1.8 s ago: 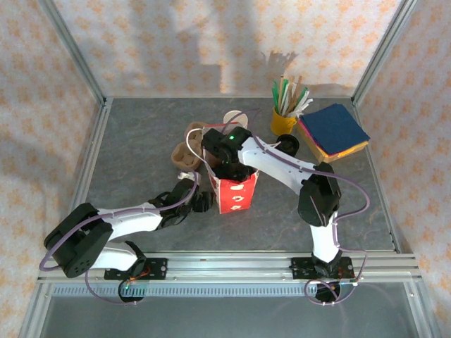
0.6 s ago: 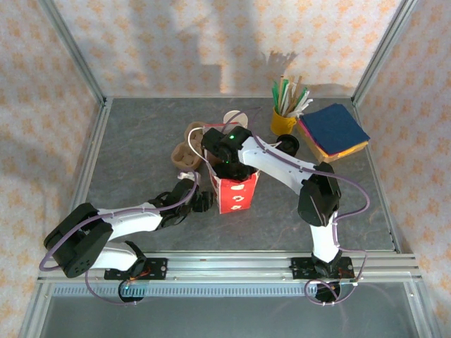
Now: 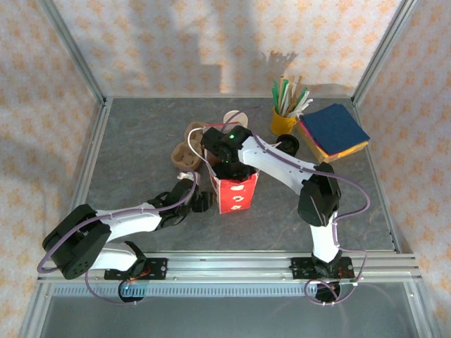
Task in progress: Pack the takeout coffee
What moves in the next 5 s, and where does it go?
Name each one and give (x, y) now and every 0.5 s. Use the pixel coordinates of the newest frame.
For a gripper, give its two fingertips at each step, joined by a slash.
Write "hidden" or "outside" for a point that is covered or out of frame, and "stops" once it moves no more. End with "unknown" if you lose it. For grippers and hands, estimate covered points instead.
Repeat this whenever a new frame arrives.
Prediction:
robot's left gripper: (193, 194)/(209, 195) (193, 194)/(209, 195) (193, 194)/(209, 195) (193, 194)/(209, 195) (194, 193)/(209, 194) (193, 193)/(209, 195) (192, 193)/(208, 194) (192, 193)/(208, 195) (192, 193)/(208, 195) (192, 193)/(208, 194) (189, 179)/(206, 180)
robot's right gripper: (222, 184)/(245, 179) (222, 184)/(244, 179) (221, 180)/(244, 176) (219, 174)/(242, 170) (219, 173)/(242, 169) (222, 173)/(242, 170) (224, 170)/(241, 168) (223, 164)/(238, 163) (224, 153)/(239, 152) (225, 136)/(240, 136) (249, 112)/(270, 115)

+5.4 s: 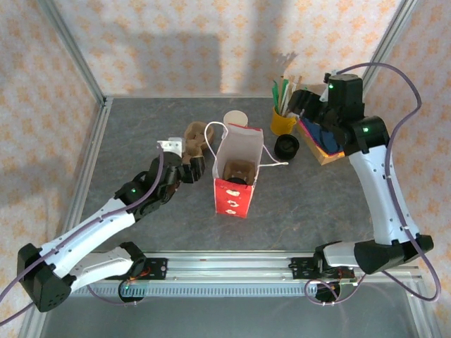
white wrapped straw: (296, 108) (296, 108) (296, 108) (296, 108) (296, 108) (295, 108) (295, 108) (295, 108) (295, 108) (294, 108) (292, 96)
robot's left gripper: (179, 157)/(199, 158) (163, 142)/(185, 141) (167, 140)/(189, 138) (168, 138)/(190, 136) (168, 138)/(190, 136) (166, 139)/(188, 137) (166, 141)/(187, 139) stops
robot's right gripper: (294, 100)/(316, 108) (309, 103)/(329, 113) (300, 108)/(317, 115) (295, 107)/(307, 112) (292, 95)/(303, 99) (287, 94)/(299, 98) (292, 98)/(301, 100) (294, 102)/(301, 103) (296, 103)/(303, 105) (298, 104)/(298, 104) (303, 85)/(303, 85)

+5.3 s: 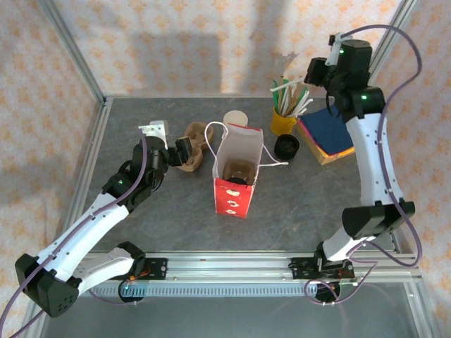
white wrapped straw: (289, 83) (293, 84) (283, 128) (277, 136) (275, 127) (251, 139) (238, 160) (241, 171) stops
robot's right gripper: (313, 64)/(313, 64) (323, 51)/(323, 51) (303, 86)/(303, 86) (292, 98)/(292, 98) (299, 76)/(299, 76) (258, 102)/(258, 102) (233, 119)/(243, 117) (294, 93)/(310, 99) (334, 114)/(352, 127) (329, 119)/(347, 132) (327, 127)/(341, 137)

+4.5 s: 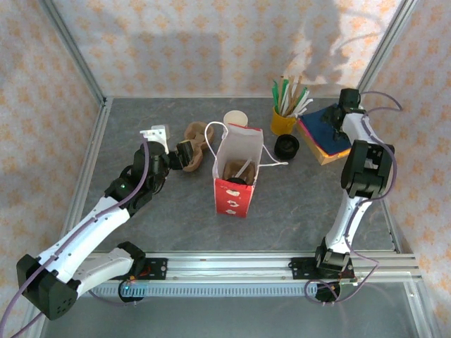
dark blue napkin: (334, 129) (334, 129) (333, 129) (334, 119) (338, 94) (270, 100) (249, 116) (241, 135) (233, 154) (234, 157) (235, 159)
robot's left gripper: (165, 144)/(186, 142) (165, 144)/(186, 142) (165, 144)/(186, 142) (165, 145)/(185, 143) (169, 144)/(190, 143) (178, 143)/(198, 143) (187, 143)/(205, 146) (192, 144)/(209, 147) stops
robot's right gripper: (328, 120)/(346, 133) (328, 127)/(341, 137) (326, 127)/(333, 133) (329, 124)/(330, 125) (339, 97)/(339, 98) (279, 91)/(279, 91) (236, 124)/(236, 124) (238, 144)/(239, 144) (235, 159)/(236, 159) (236, 163)/(236, 163) (229, 152)/(238, 154)

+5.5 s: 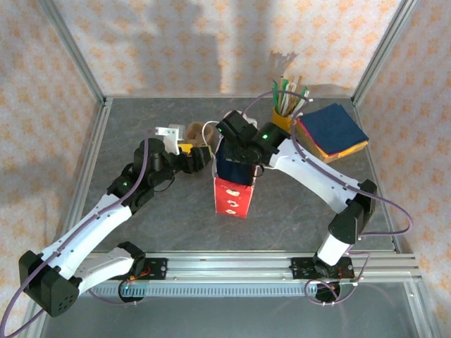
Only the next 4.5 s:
dark blue napkin: (333, 129) (333, 129) (333, 129) (333, 129) (333, 129) (333, 129) (333, 129) (333, 129) (333, 128) (338, 109)
robot's left gripper: (192, 146)/(209, 148) (192, 148)/(209, 150) (190, 148)/(207, 149) (182, 143)/(201, 144) (167, 138)/(188, 136) stops
robot's right gripper: (233, 152)/(237, 153) (231, 160)/(235, 161) (226, 139)/(238, 142) (308, 92)/(321, 100) (337, 107)/(351, 118) (327, 125)/(342, 135) (324, 127)/(340, 137) (328, 130)/(338, 137) (328, 127)/(331, 130) (335, 118)/(335, 118)

